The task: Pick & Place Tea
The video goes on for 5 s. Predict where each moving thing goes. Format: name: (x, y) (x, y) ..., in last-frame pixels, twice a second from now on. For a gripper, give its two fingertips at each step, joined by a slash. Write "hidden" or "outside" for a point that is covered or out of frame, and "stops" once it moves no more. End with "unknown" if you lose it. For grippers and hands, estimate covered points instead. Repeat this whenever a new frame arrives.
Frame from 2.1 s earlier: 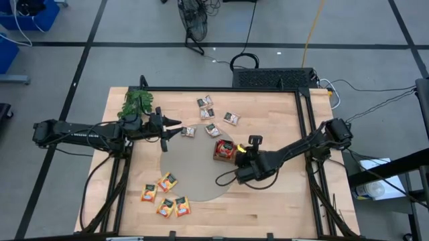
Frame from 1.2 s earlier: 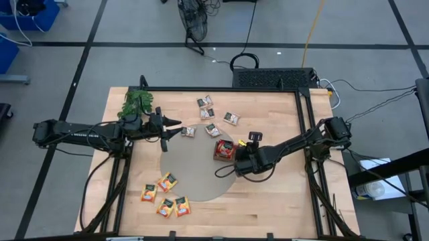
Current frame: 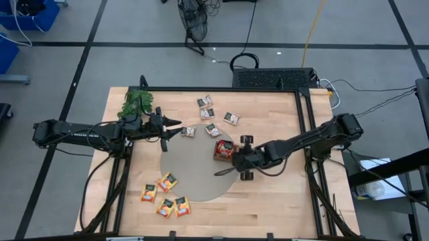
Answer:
robot's left gripper: (183, 122)/(184, 128) (183, 122)/(184, 128) (183, 122)/(184, 128) (183, 122)/(184, 128) (183, 122)/(184, 128) (183, 122)/(184, 128) (183, 121)/(184, 127) (182, 122)/(184, 127) (184, 127)/(187, 138) (185, 128)/(186, 137) (186, 136)/(186, 136)
robot's right gripper: (235, 155)/(235, 154) (240, 160)/(240, 160) (242, 155)/(242, 155) (241, 155)/(241, 155) (242, 153)/(242, 153) (239, 142)/(239, 142) (241, 131)/(241, 131) (247, 119)/(247, 119) (244, 128)/(244, 128) stops

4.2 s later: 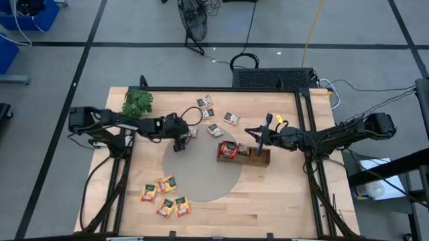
white tea packet: (190, 133) (190, 133) (190, 133) (194, 132) (202, 131) (209, 130) (216, 137) (214, 139) (215, 139) (215, 137) (223, 140)
robot's left gripper: (185, 127)/(187, 138) (185, 130)/(186, 137) (185, 136)/(185, 136) (194, 128)/(194, 128) (203, 125)/(203, 125) (206, 130)/(206, 130) (209, 133)/(209, 133) (209, 131)/(209, 131) stops
robot's right gripper: (244, 129)/(244, 129) (244, 129)/(244, 129) (244, 129)/(244, 129) (244, 129)/(244, 129) (238, 127)/(238, 127) (223, 118)/(223, 116) (215, 123)/(213, 119) (217, 137)/(214, 134) (214, 133)/(212, 131) (213, 132)/(212, 131) (216, 121)/(216, 121)

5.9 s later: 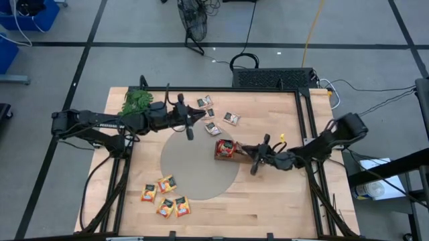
robot's right gripper: (242, 147)/(242, 147) (235, 148)/(235, 148) (234, 149)/(236, 145) (232, 152)/(233, 148) (237, 156)/(237, 156) (239, 158)/(239, 158) (239, 155)/(239, 155) (239, 155)/(239, 155) (237, 151)/(237, 151) stops

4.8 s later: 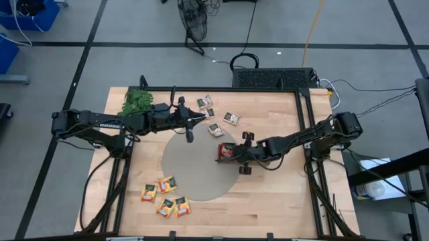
white tea packet: (207, 113) (207, 113) hidden hidden hidden hidden hidden hidden hidden (227, 135) (226, 133)
robot's left gripper: (206, 115)/(207, 117) (206, 115)/(207, 117) (200, 112)/(202, 116) (201, 112)/(204, 124) (204, 111)/(204, 122) (200, 109)/(201, 118) (201, 118)/(201, 118) (204, 123)/(204, 123) (206, 117)/(206, 117) (218, 133)/(218, 133) (221, 129)/(221, 129)
robot's right gripper: (235, 153)/(235, 153) (236, 148)/(236, 148) (239, 141)/(239, 141) (240, 138)/(240, 138) (240, 138)/(240, 138) (240, 138)/(240, 138) (240, 138)/(240, 138) (242, 139)/(242, 139) (242, 139)/(242, 139) (243, 138)/(243, 138) (245, 135)/(245, 135)

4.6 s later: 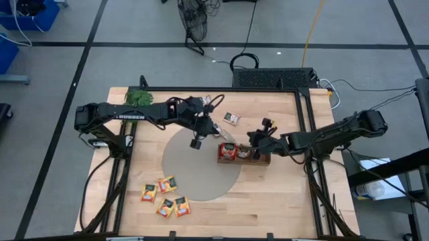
white tea packet: (227, 135) (225, 132) (223, 133) (220, 135) stops
white tea packet: (204, 102) (204, 102) (204, 102) (204, 102) (204, 102) (204, 102) (204, 102) (204, 102) (206, 103) (217, 112) (220, 136)
robot's left gripper: (219, 133)/(219, 133) (221, 128)/(221, 128) (221, 127)/(221, 127) (206, 93)/(206, 94) (195, 90)/(201, 98) (199, 94)/(205, 100) (199, 99)/(205, 105) (200, 101)/(204, 107) (201, 104)/(202, 104) (195, 97)/(195, 97) (201, 118)/(201, 118)
robot's right gripper: (246, 133)/(246, 133) (246, 137)/(247, 135) (223, 140)/(226, 130) (222, 134)/(225, 125) (224, 133)/(227, 124) (225, 135)/(228, 126) (225, 135)/(228, 126) (225, 135)/(228, 126) (225, 135)/(228, 126) (225, 135)/(228, 126) (223, 137)/(224, 128)

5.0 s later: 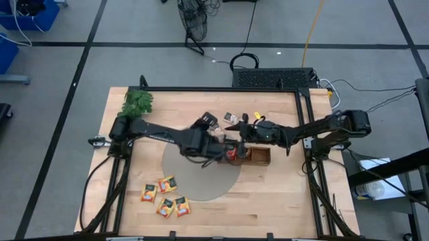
white tea packet: (220, 136) (217, 138) (216, 138) (215, 137) (212, 133) (220, 130) (229, 126) (232, 125) (232, 125) (227, 132) hidden
robot's left gripper: (201, 118)/(201, 118) (200, 123)/(200, 123) (200, 126)/(200, 126) (199, 127)/(199, 127) (193, 124)/(193, 125) (205, 119)/(206, 121) (220, 113)/(220, 123) (230, 121)/(229, 134) (229, 120)/(228, 123) (222, 117)/(222, 117) (234, 153)/(233, 153)
robot's right gripper: (223, 137)/(224, 128) (216, 143)/(216, 133) (208, 141)/(208, 131) (208, 135)/(208, 134) (212, 131)/(212, 131) (233, 125)/(233, 124) (235, 126)/(235, 126) (235, 126)/(235, 126) (234, 129)/(234, 129) (236, 123)/(237, 120) (252, 109)/(254, 107)

